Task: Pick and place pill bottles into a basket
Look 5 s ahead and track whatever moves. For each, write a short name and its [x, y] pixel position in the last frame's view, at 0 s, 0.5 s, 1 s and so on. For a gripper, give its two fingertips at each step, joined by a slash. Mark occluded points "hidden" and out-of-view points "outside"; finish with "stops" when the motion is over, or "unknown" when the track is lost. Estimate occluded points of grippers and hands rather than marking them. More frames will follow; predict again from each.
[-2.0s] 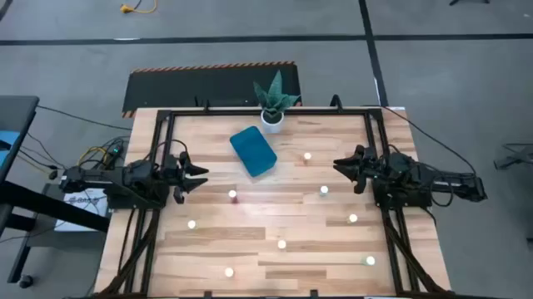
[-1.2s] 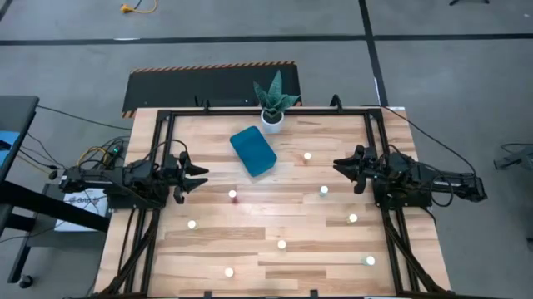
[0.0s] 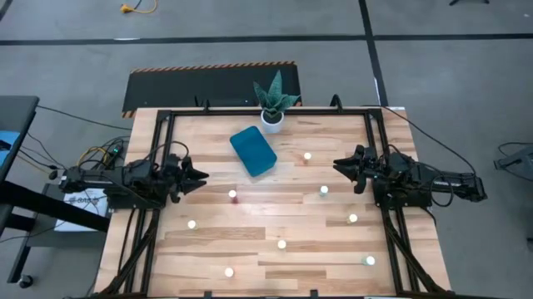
pink pill bottle: [233, 197] [233, 197] [233, 197] [233, 197] [234, 197] [236, 191] [244, 143] hidden hidden [245, 159] [245, 159]
robot's left gripper: [208, 176]/[205, 182] [218, 178]/[218, 186] [230, 184]/[229, 194] [234, 190]/[233, 200] [237, 189]/[235, 197] [239, 181]/[240, 186] [245, 136]/[248, 141] [243, 140]/[246, 144] [240, 137]/[244, 143] [241, 123]/[244, 131] [211, 154]/[212, 161]

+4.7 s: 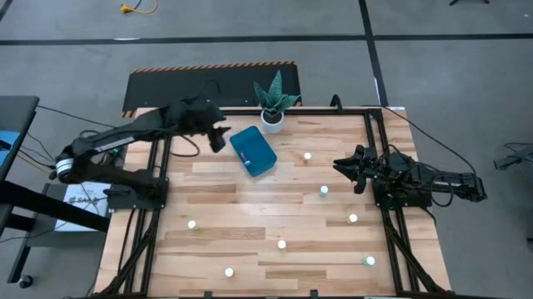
yellow-green pill bottle: [193, 226] [193, 226] hidden hidden hidden hidden hidden hidden [244, 138] [252, 137] [253, 137]
robot's left gripper: [227, 120]/[230, 128] [199, 178]/[199, 184] [192, 210]/[192, 214] [192, 217]/[195, 226] [192, 219]/[199, 231] [190, 219]/[196, 230] [196, 219]/[198, 222] [222, 161]/[225, 163] [241, 136]/[243, 138] [253, 131]/[255, 134] [252, 128]/[255, 131]

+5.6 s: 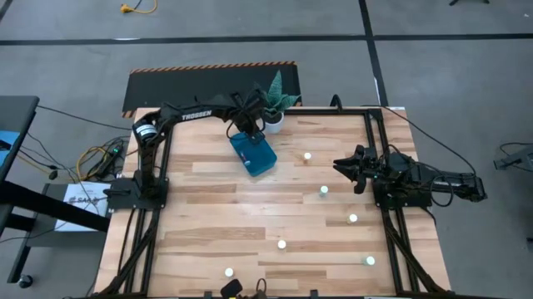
robot's left gripper: [253, 130]/[255, 133] [252, 132]/[254, 135] [253, 130]/[256, 134] [253, 131]/[256, 135] [251, 128]/[255, 135] [256, 128]/[259, 136] [236, 168]/[238, 178] [210, 226]/[207, 238] [206, 248]/[201, 259] [217, 265]/[212, 275] [227, 266]/[222, 276]

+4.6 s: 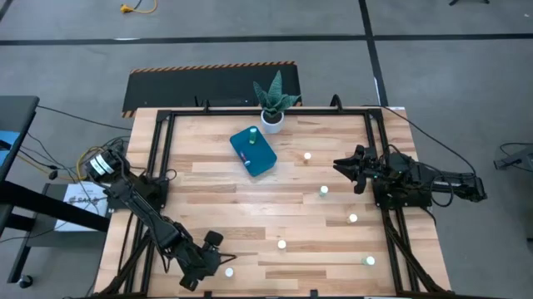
orange pill bottle: [230, 272] [230, 272] [232, 270] [244, 257] [257, 245] [274, 190] [267, 157] hidden hidden hidden hidden
robot's left gripper: [220, 266]/[214, 276] [229, 268]/[223, 278] [234, 269]/[228, 280] [237, 271]/[234, 276] [263, 241]/[262, 246] [280, 184]/[281, 190] [269, 147]/[272, 152] [255, 136]/[259, 139] [249, 138]/[253, 141] [246, 135]/[250, 137] [245, 135]/[250, 138]

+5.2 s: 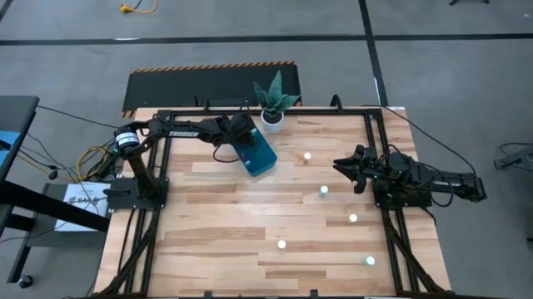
white-capped pill bottle: [281, 245] [281, 245] [281, 245] [281, 245] [281, 245] [282, 245] [283, 246] [282, 247] [283, 248] [286, 243] [280, 169]
robot's left gripper: [245, 135]/[249, 137] [246, 136]/[250, 139] [244, 134]/[253, 139] [266, 145]/[269, 156] [254, 215]/[250, 228] [271, 239]/[267, 252] [283, 238]/[281, 251] [283, 243]/[281, 257] [287, 245]/[286, 256] [290, 240]/[290, 246] [288, 161]/[291, 166]

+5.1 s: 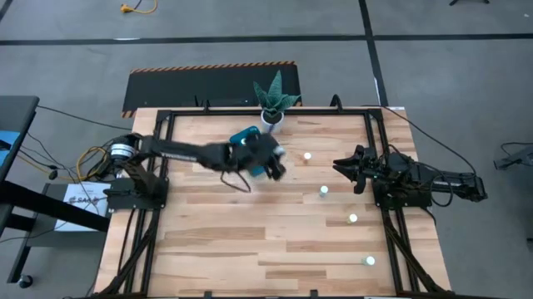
white-capped pill bottle: [279, 154] [266, 141] hidden hidden hidden hidden [250, 152] stops
robot's left gripper: [281, 148]/[284, 153] [265, 133]/[269, 137] [258, 146]/[263, 149] [255, 147]/[259, 150] [253, 147]/[260, 151] [246, 108]/[254, 114] [205, 114]/[207, 122] [186, 130]/[185, 138] [184, 147]/[180, 156] [196, 157]/[193, 166] [208, 173]/[206, 180]

